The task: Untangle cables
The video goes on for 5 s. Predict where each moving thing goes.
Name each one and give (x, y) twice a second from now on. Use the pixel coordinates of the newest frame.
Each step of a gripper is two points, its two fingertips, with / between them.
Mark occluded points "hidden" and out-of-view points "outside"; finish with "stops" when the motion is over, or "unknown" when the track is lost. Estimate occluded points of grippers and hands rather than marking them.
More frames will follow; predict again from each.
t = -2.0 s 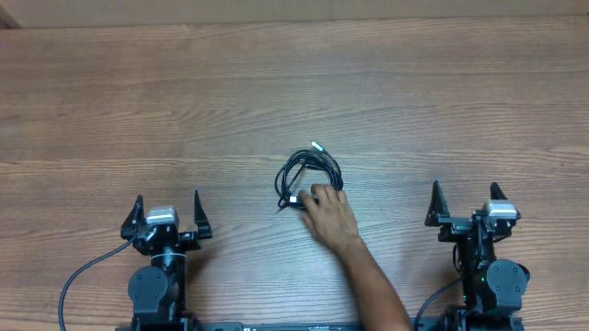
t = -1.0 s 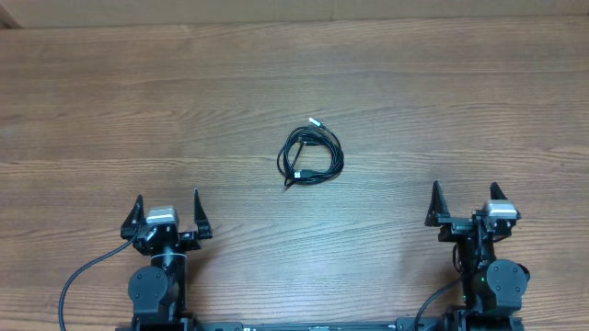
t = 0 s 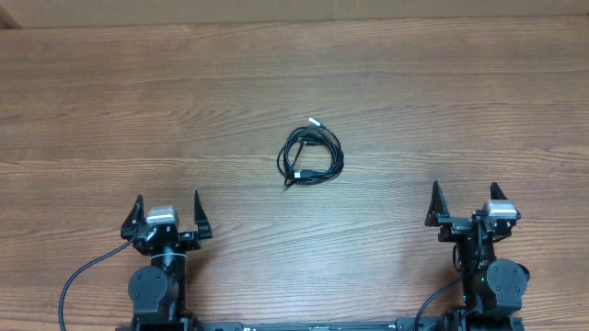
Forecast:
robot's right gripper: (439, 185)/(492, 185) (439, 185)/(492, 185) (439, 185)/(492, 185) (440, 185)/(492, 185) (440, 185)/(492, 185) (439, 185)/(492, 185) (439, 185)/(492, 185) (439, 185)/(492, 185) (440, 185)/(492, 185) (439, 185)/(492, 185) (436, 180)/(492, 172)

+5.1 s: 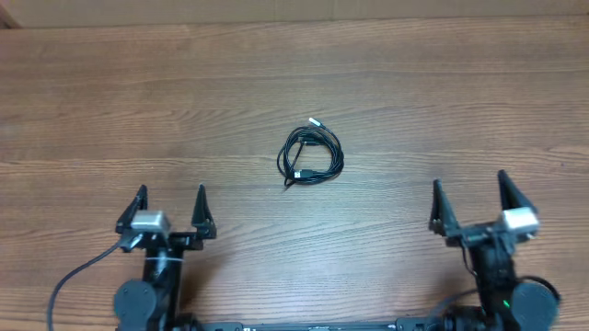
robot's left gripper: (147, 187)/(200, 187) (130, 200)/(190, 203) (183, 144)/(233, 164) (202, 156)/(245, 180) (208, 160)/(249, 186) (219, 166)/(256, 197) (217, 162)/(254, 195) (211, 153)/(248, 188) (186, 163)/(230, 185) (159, 152)/(203, 159) (216, 153)/(253, 164)
robot's right gripper: (441, 181)/(500, 172) (471, 205)/(544, 191) (441, 237)/(507, 193) (418, 267)/(472, 209) (415, 275)/(468, 212) (415, 275)/(467, 212) (429, 248)/(483, 204) (458, 219)/(502, 201) (468, 202)/(506, 196) (450, 159)/(485, 152) (431, 173)/(467, 158)

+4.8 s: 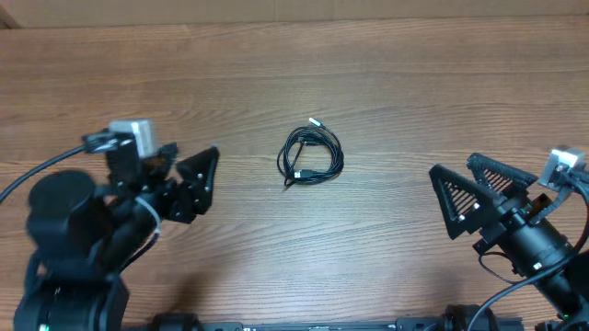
tangled black cable bundle: (311, 154) (311, 154) (311, 154) (311, 154) (311, 154) (311, 154) (311, 154) (311, 154) (295, 165) (285, 172) (291, 169)
robot's left gripper: (180, 147)/(217, 150) (246, 160)/(290, 183) (269, 161)/(315, 177) (295, 135)/(338, 154) (298, 139)/(337, 157) (268, 152)/(308, 169) (277, 146)/(309, 157) (297, 160)/(298, 160) (300, 149)/(301, 149) (301, 108)/(301, 108) (310, 99)/(310, 99)
robot's right gripper: (434, 169)/(471, 157) (427, 177)/(461, 160) (424, 180)/(457, 167) (422, 185)/(456, 174) (424, 183)/(459, 173) (424, 185)/(461, 175) (425, 182)/(464, 172) (426, 182)/(464, 171) (448, 163)/(493, 168) (417, 156)/(455, 162) (357, 186)/(372, 169)

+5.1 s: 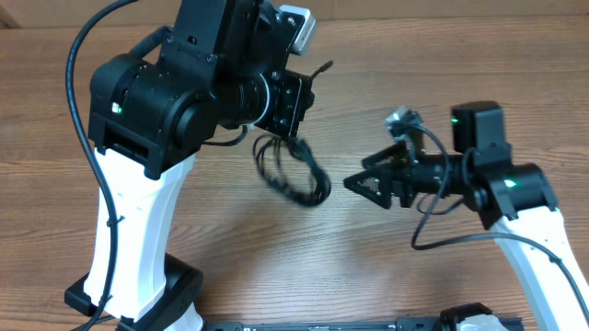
tangled black cable bundle: (293, 168) (292, 177) (294, 177) (296, 167) (299, 159) (299, 151) (304, 153) (302, 165) (310, 167) (306, 174) (322, 160)
robot's left gripper: (314, 101)/(314, 101) (319, 105)/(319, 106) (321, 101)/(321, 101) (312, 104)/(313, 104) (278, 92)/(329, 108) (279, 115)/(325, 127) (259, 104)/(308, 131) (273, 101)/(307, 140) (317, 123)/(331, 170) (320, 157)/(324, 174) (312, 135)/(319, 153)
robot's right gripper: (347, 185)/(361, 165) (314, 202)/(322, 176) (317, 191)/(318, 186) (321, 181)/(321, 181) (323, 169)/(323, 169) (324, 156)/(324, 156) (324, 158)/(324, 158) (323, 168)/(323, 168) (326, 167)/(326, 167) (331, 159)/(331, 159) (359, 137)/(359, 137)

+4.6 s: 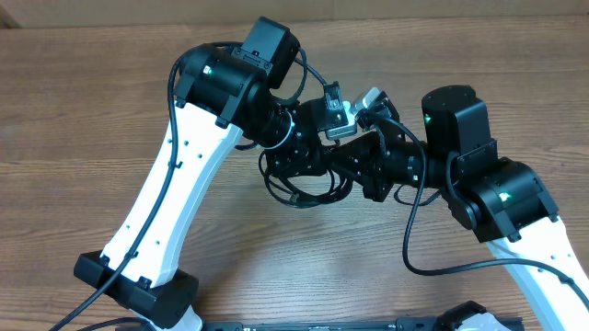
tangled black cable bundle: (306, 176) (326, 156) (347, 137) (364, 120) (383, 113) (392, 133) (393, 163) stops
robot's left gripper: (319, 154)/(324, 171) (305, 134)/(313, 153) (288, 134)/(298, 154) (287, 135)/(301, 151) (245, 152)/(273, 183) (243, 136)/(282, 172) (261, 123)/(294, 152) (299, 132)/(328, 154) (351, 148)/(374, 172) (380, 140)/(399, 172) (387, 145)/(402, 175)
robot's right gripper: (333, 157)/(333, 157) (370, 132)/(371, 131) (390, 123)/(390, 123) (409, 103)/(409, 103) (425, 97)/(425, 97) (404, 101)/(404, 101) (389, 122)/(436, 107) (412, 98)/(464, 100) (422, 90)/(474, 102) (441, 80)/(494, 92) (428, 104)/(477, 105)

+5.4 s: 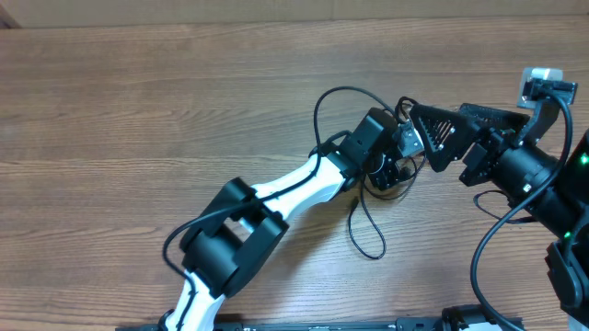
tangled black cable bundle: (393, 163) (391, 163) (335, 165) (337, 156) (316, 145) (300, 145) (289, 147) (274, 142) (263, 145) (251, 147) (259, 147)
robot's left gripper: (393, 141)/(408, 170) (394, 154)/(394, 154) (348, 125)/(348, 125) (344, 94)/(344, 94) (324, 49)/(324, 49) (313, 28)/(313, 28) (279, 19)/(279, 19) (258, 18)/(258, 18) (250, 23)/(251, 23) (234, 13)/(234, 13) (223, 27)/(243, 26)
robot's right gripper: (416, 115)/(461, 110) (425, 113)/(475, 113) (420, 95)/(471, 106) (386, 114)/(430, 113) (377, 124)/(414, 121) (340, 138)/(372, 128) (317, 151)/(320, 150) (297, 142)/(312, 134) (279, 144)/(294, 133) (277, 149)/(278, 149) (297, 134)/(297, 134)

